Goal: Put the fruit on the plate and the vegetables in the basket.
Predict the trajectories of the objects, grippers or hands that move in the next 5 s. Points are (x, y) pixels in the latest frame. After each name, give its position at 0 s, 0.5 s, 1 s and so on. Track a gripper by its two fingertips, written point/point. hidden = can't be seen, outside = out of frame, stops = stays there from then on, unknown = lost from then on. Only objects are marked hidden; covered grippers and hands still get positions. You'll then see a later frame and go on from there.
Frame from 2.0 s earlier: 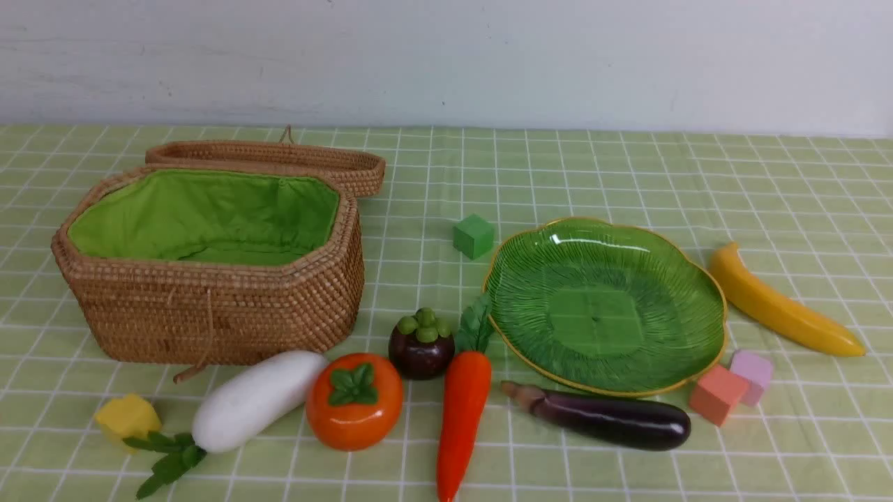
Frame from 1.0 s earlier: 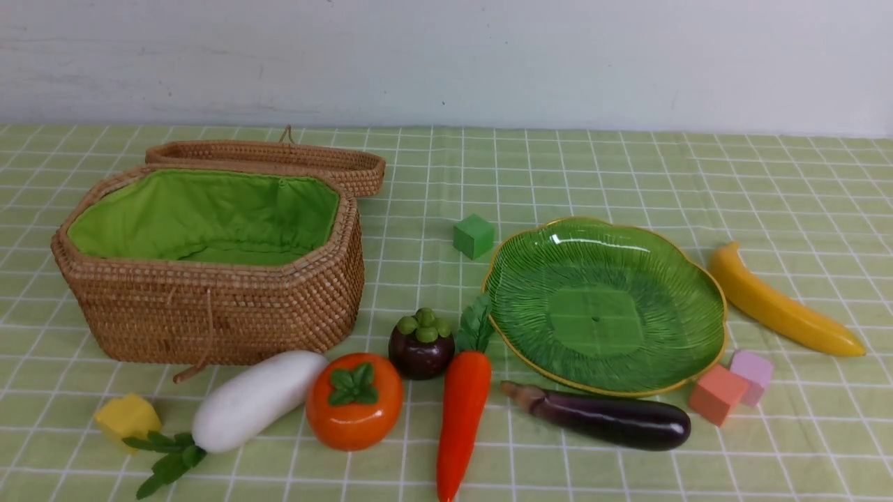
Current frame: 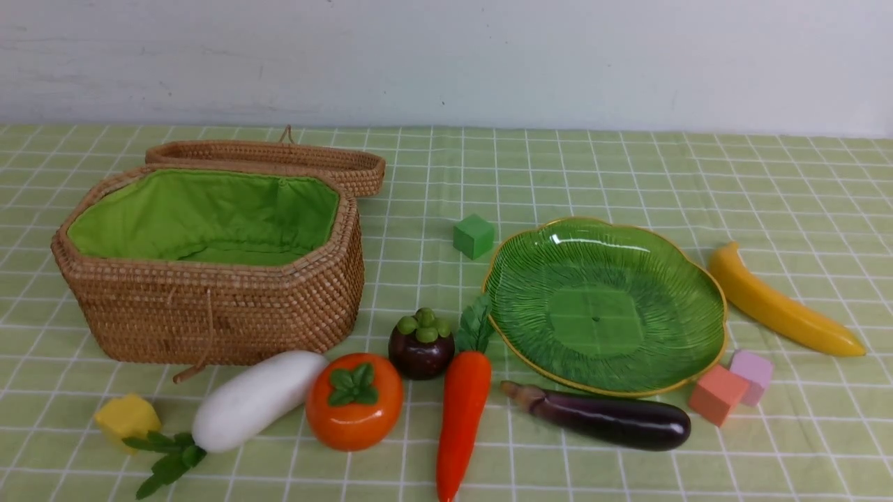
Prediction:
robot's left gripper: outside outside (34, 382)/(34, 382) (53, 428)/(53, 428) (123, 461)/(123, 461) (204, 444)/(216, 456) (228, 397)/(254, 424) (235, 377)/(279, 427) (227, 378)/(269, 427) (227, 414)/(260, 454) (203, 409)/(239, 451)

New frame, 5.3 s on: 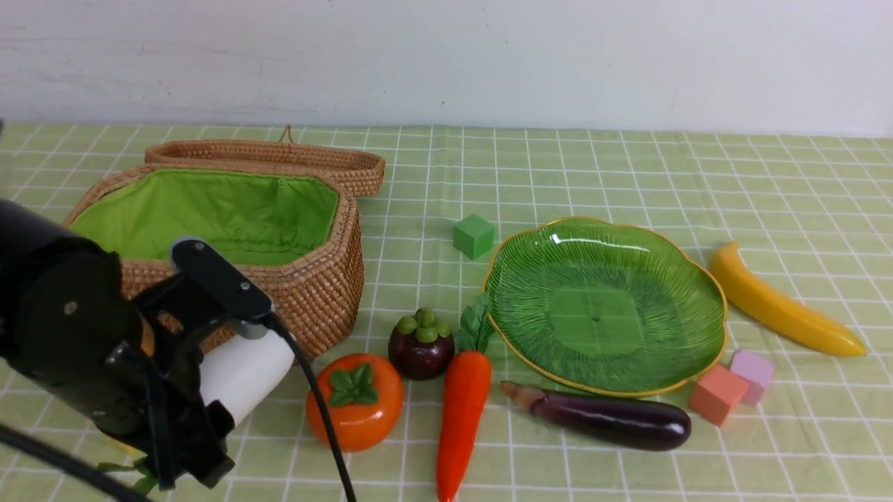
white radish: (223, 393) (199, 261) (177, 218) (186, 174) (213, 169) hidden hidden hidden hidden hidden hidden
robot's left gripper: (168, 411)/(210, 455) (153, 272)/(201, 324) (106, 212)/(153, 257) (153, 175)/(196, 219) (170, 154)/(211, 195) (154, 139)/(207, 192) (239, 272)/(248, 275) (376, 445)/(379, 449) (342, 381)/(391, 440) (353, 388)/(399, 444) (347, 384)/(393, 438)

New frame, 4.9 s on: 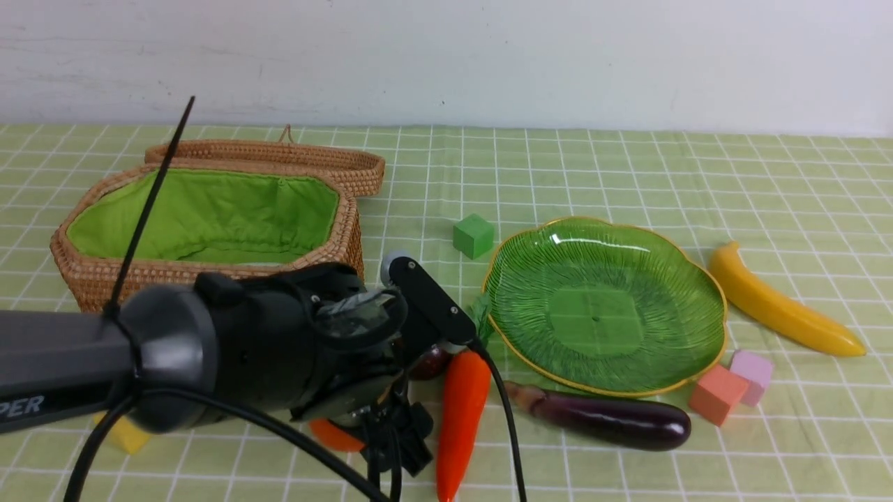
orange persimmon: (352, 404) (345, 400) (336, 416) (353, 398) (432, 358) (539, 321) (622, 312) (630, 327) (637, 328) (637, 326) (622, 323)
robot's left gripper: (347, 377)/(393, 431) (342, 388)/(384, 441) (331, 396)/(368, 436) (316, 394)/(363, 430) (507, 260)/(556, 290) (584, 276)/(624, 303) (576, 273)/(632, 310) (564, 182)/(564, 182) (360, 252)/(360, 252) (298, 398)/(298, 398) (427, 345)/(427, 345)
robot's right gripper: outside outside outside outside outside outside outside outside outside (881, 359)/outside outside

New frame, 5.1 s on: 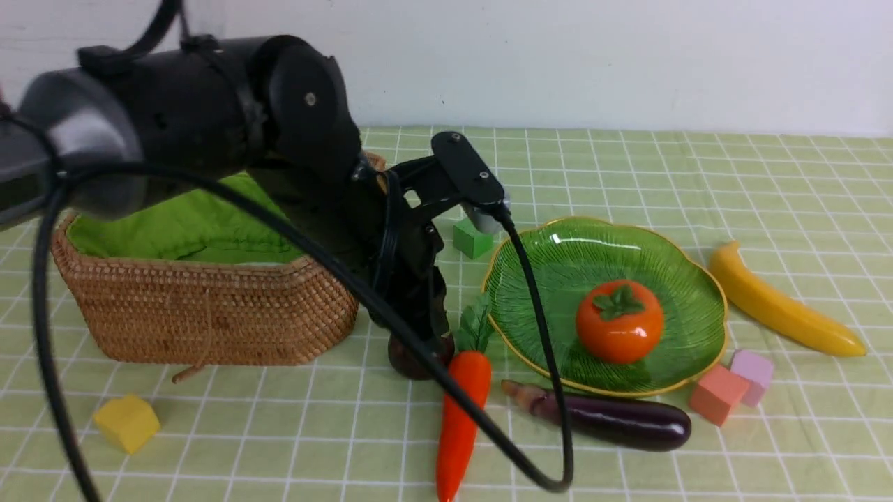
dark purple mangosteen: (421, 346) (419, 342) (416, 339) (409, 322) (539, 254) (545, 286) (546, 316) stops
robot's left gripper: (436, 330)/(439, 334) (427, 291)/(446, 353) (422, 312)/(434, 365) (417, 298)/(431, 349) (534, 219)/(571, 268) (549, 237)/(595, 270) (564, 214)/(619, 253) (549, 153)/(549, 153) (227, 371)/(227, 371) (93, 406)/(93, 406) (92, 415)/(92, 415)
robot's right gripper: outside outside outside outside outside outside outside outside (805, 334)/(812, 332) (548, 425)/(560, 422) (438, 426)/(485, 418)

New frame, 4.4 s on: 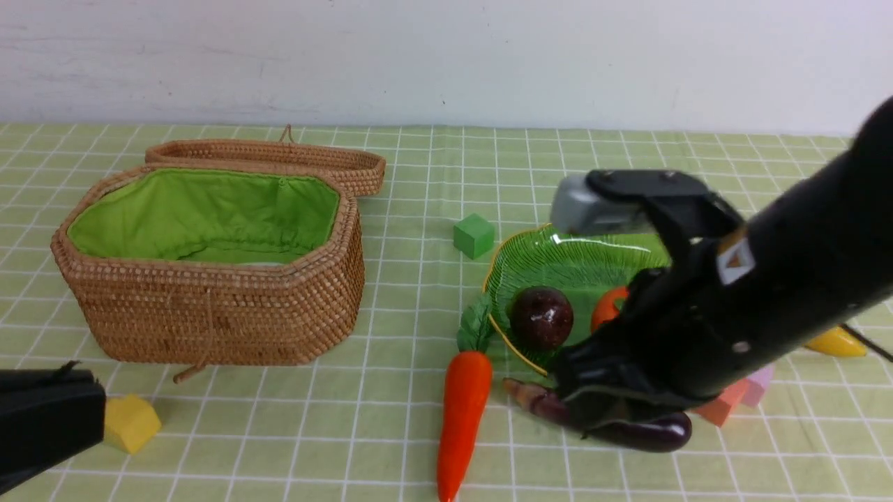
orange carrot: (465, 399) (460, 398) (456, 396) (449, 355) (361, 221) (213, 118) (218, 225) (231, 256) stops
robot's left gripper: (95, 405)/(95, 405) (92, 412)/(92, 412) (92, 423)/(92, 423) (91, 440)/(91, 440) (51, 322)/(51, 322) outside outside outside (123, 455)/(123, 455) (127, 473)/(127, 473) (127, 473)/(127, 473)
robot's right gripper: (580, 409)/(587, 407) (439, 425)/(485, 417) (435, 442)/(480, 437) (443, 444)/(475, 439) (368, 259)/(401, 249) (224, 174)/(246, 152) (219, 200)/(257, 159) (321, 161)/(351, 136) (531, 147)/(531, 146) (693, 439)/(718, 412) (639, 453)/(679, 403)

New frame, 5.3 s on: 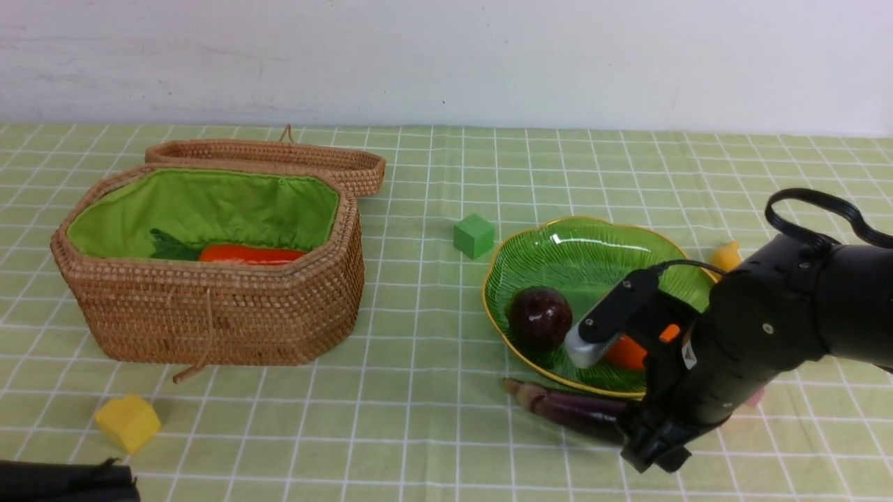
purple eggplant: (603, 417) (599, 423) (599, 423) (596, 426) (562, 428) (426, 269) (261, 131) (218, 184) (233, 245) stops
robot's left gripper: outside outside outside outside outside (75, 370)/(77, 371) outside outside outside (125, 394)/(127, 401) (131, 424)/(133, 433)
robot's right gripper: (633, 451)/(671, 401) (633, 483)/(669, 435) (604, 464)/(644, 421) (607, 475)/(636, 442) (607, 497)/(627, 453) (455, 339)/(488, 303) (251, 166)/(287, 135) (230, 213)/(271, 174) (384, 149)/(413, 118) (766, 179)/(767, 179) (816, 294)/(864, 287)

